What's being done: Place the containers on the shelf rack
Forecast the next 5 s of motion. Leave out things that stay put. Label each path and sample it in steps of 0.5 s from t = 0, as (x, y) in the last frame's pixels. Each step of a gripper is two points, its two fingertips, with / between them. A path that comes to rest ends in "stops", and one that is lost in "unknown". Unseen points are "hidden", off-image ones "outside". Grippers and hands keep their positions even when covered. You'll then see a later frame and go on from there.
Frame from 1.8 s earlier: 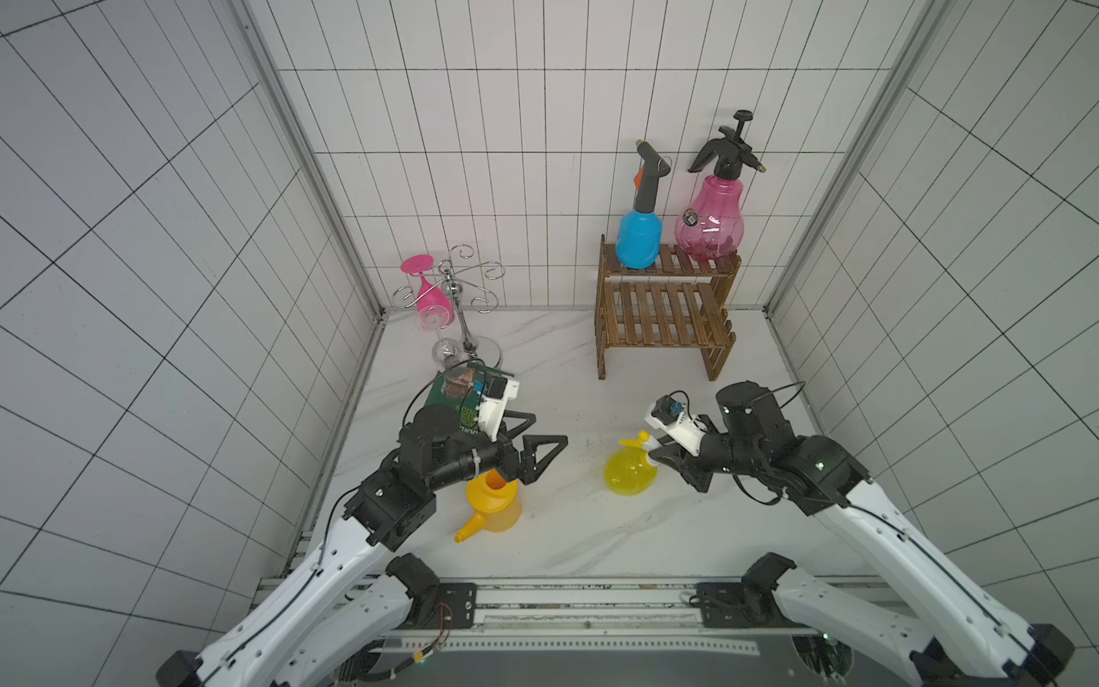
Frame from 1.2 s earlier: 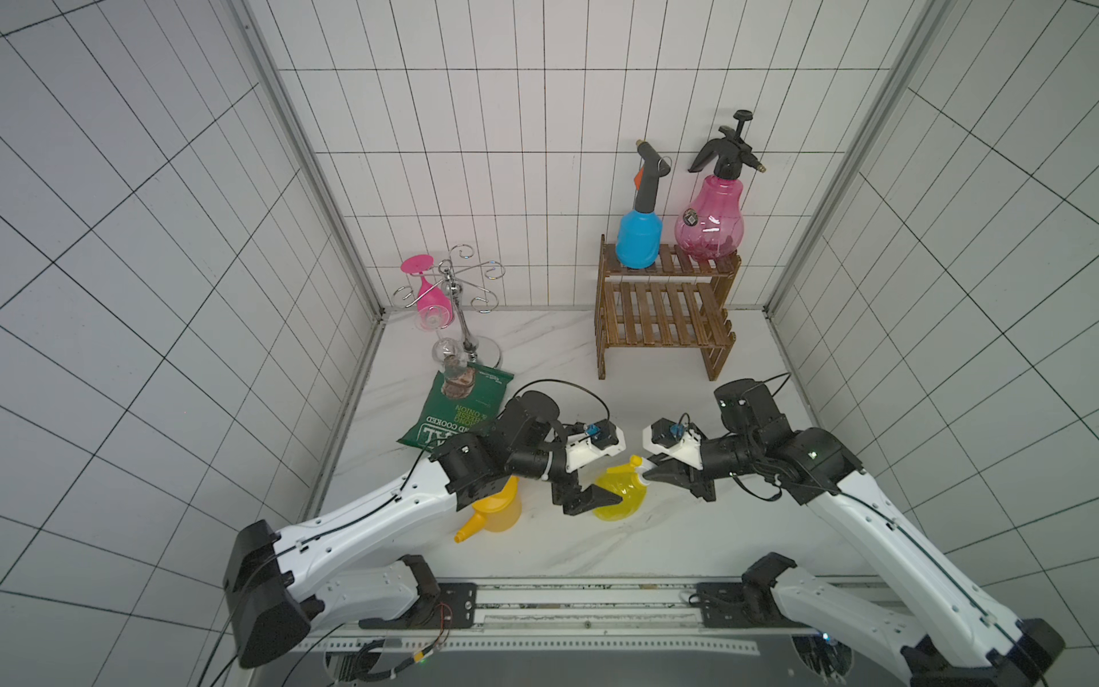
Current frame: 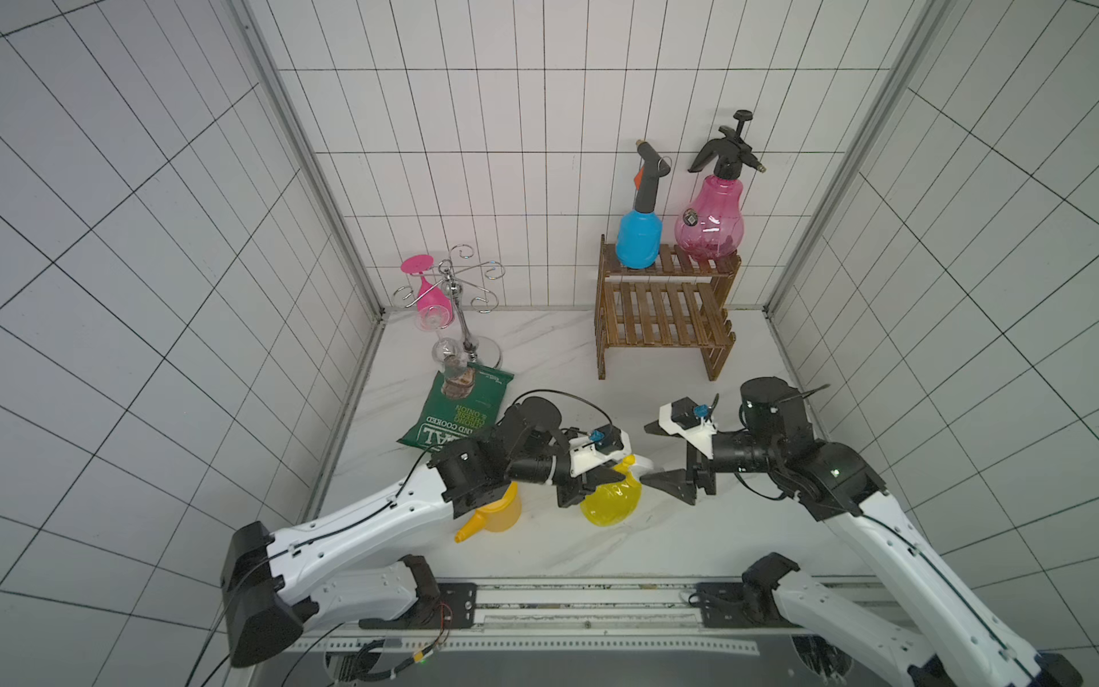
yellow spray bottle: (613, 491) (625, 465) (627, 455) (629, 456) (631, 464) (647, 449) (681, 382) (708, 316) (702, 309) stops
robot's left gripper: (621, 471)/(622, 476) (614, 437)/(615, 442) (616, 426)/(618, 431) (619, 427)/(620, 432) (620, 430)/(621, 435) (572, 377)/(601, 424) (533, 401)/(571, 421) (517, 404)/(557, 428) stops
robot's right gripper: (640, 478)/(645, 431) (637, 440)/(641, 400) (632, 455)/(631, 420) (629, 450)/(627, 420) (628, 443)/(626, 428) (643, 438)/(645, 421) (705, 353)/(718, 350) (709, 298)/(718, 292) (700, 292)/(707, 284) stops

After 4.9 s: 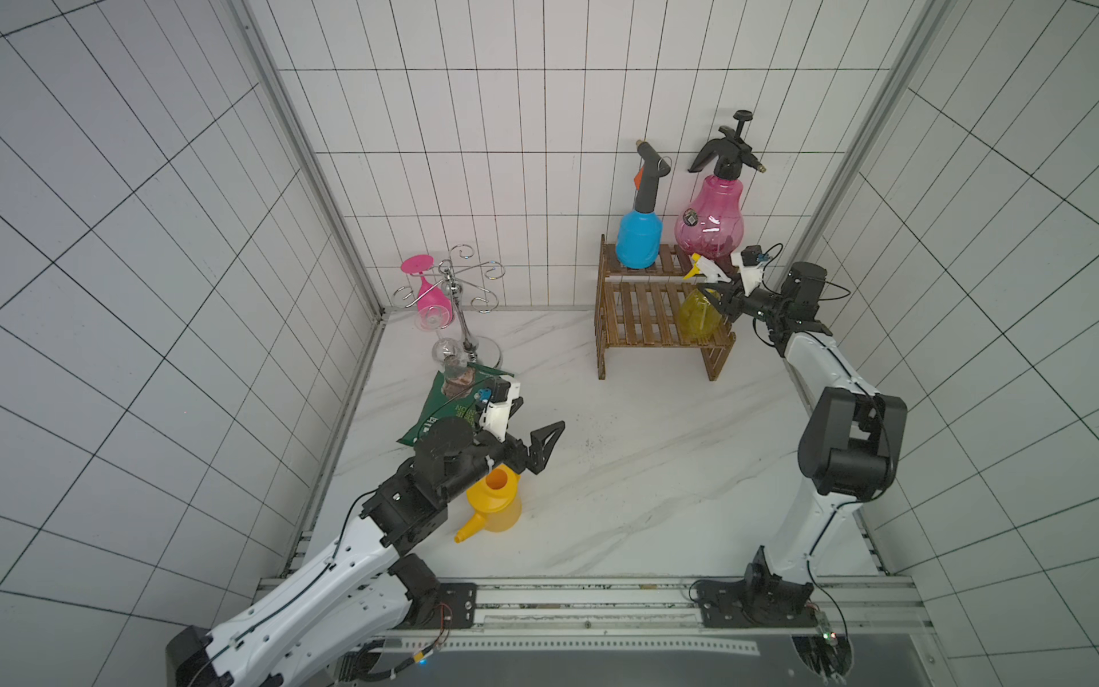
robot's left gripper: (522, 401)/(562, 424) (523, 401)/(562, 424) (517, 401)/(556, 426) (505, 408)/(544, 434) (483, 418)/(527, 440) (473, 469)/(513, 464) (431, 456)/(472, 440) (420, 456)/(462, 439) stops
robot's right gripper: (702, 284)/(709, 277) (699, 286)/(711, 275) (694, 297)/(717, 279) (711, 318)/(742, 301) (632, 401)/(652, 373) (568, 491)/(564, 444) (539, 488)/(526, 449) (516, 484)/(504, 457) (516, 504)/(507, 488) (520, 507)/(517, 500) (540, 491)/(539, 483)

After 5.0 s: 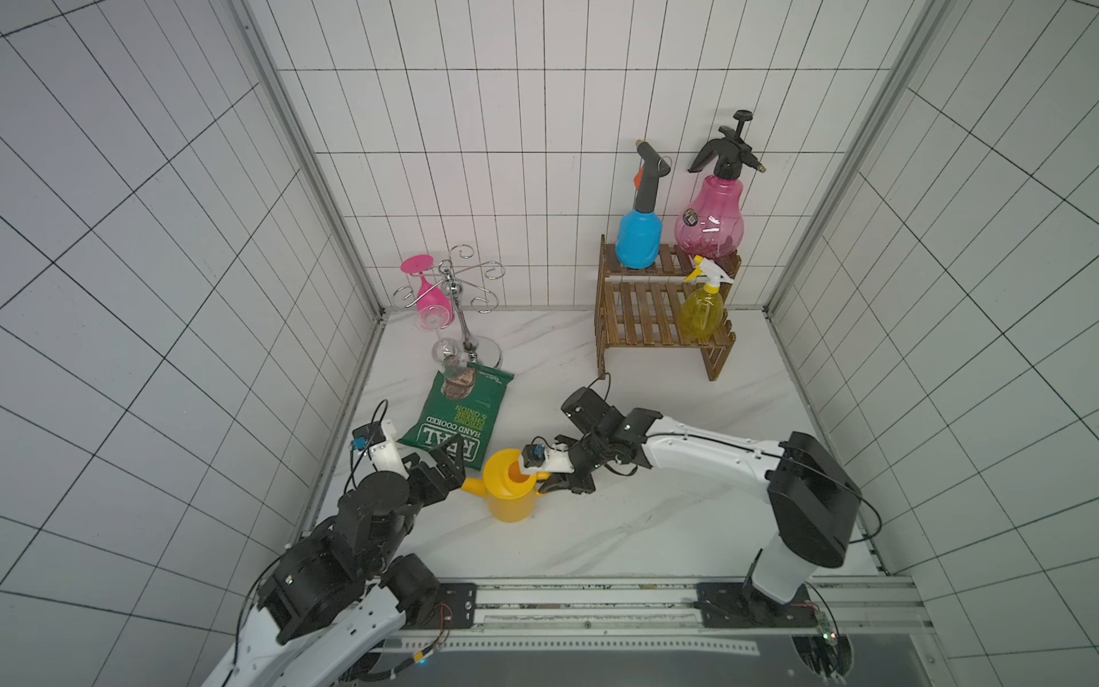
orange-yellow watering can: (508, 486) (592, 414) (633, 365) (640, 333) (632, 316) stops
robot's left gripper: (419, 455)/(461, 438) (436, 447)/(475, 431) (464, 439)/(503, 428) (468, 434)/(508, 427) (467, 433)/(506, 427) (466, 433)/(506, 427) (465, 433)/(506, 427) (466, 434)/(506, 427) (464, 432)/(503, 425) (460, 439)/(496, 426) (466, 433)/(509, 426)
robot's right gripper: (540, 491)/(539, 483) (615, 439)/(618, 431) (664, 399)/(669, 393) (654, 357)/(659, 353) (649, 337)/(654, 333) (650, 330)/(657, 324) (646, 331)/(660, 318) (654, 341)/(672, 325) (681, 373)/(712, 359) (725, 402)/(768, 404) (746, 422)/(792, 441)

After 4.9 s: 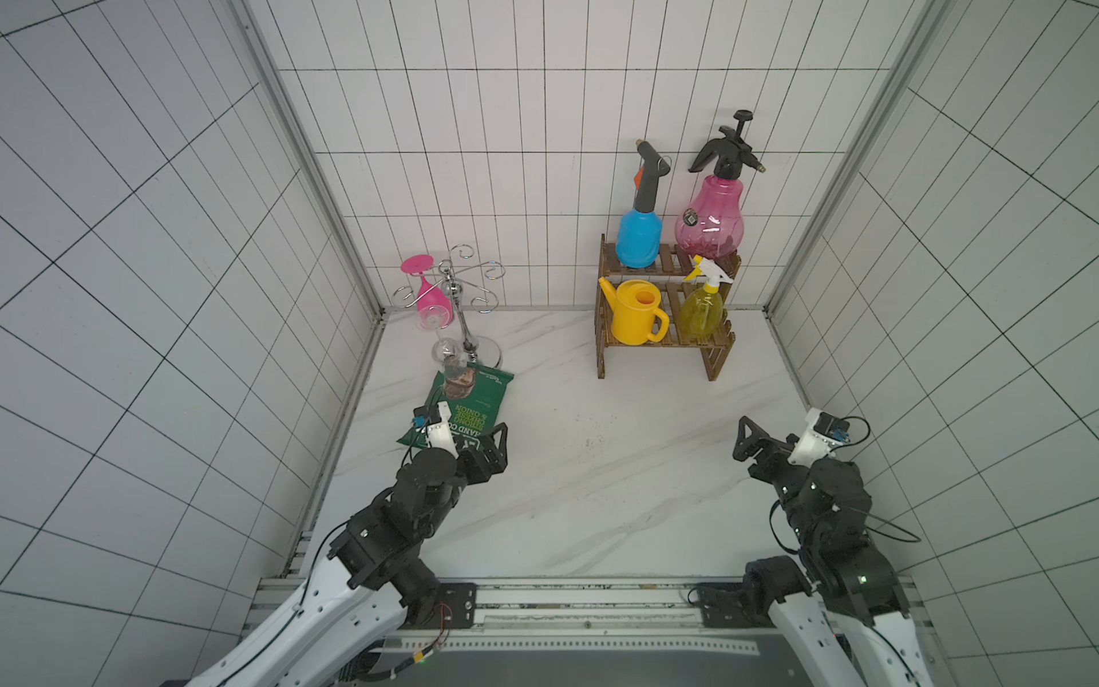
robot's left gripper: (464, 437)/(505, 427) (468, 412)/(515, 412) (465, 403)/(513, 406) (441, 399)/(490, 397) (393, 408)/(438, 396) (416, 396)/(456, 389) stops
robot's right gripper: (742, 419)/(787, 436) (752, 425)/(801, 447) (754, 432)/(798, 455) (733, 392)/(775, 405) (733, 392)/(775, 404) (733, 392)/(775, 404) (736, 409)/(779, 423) stops

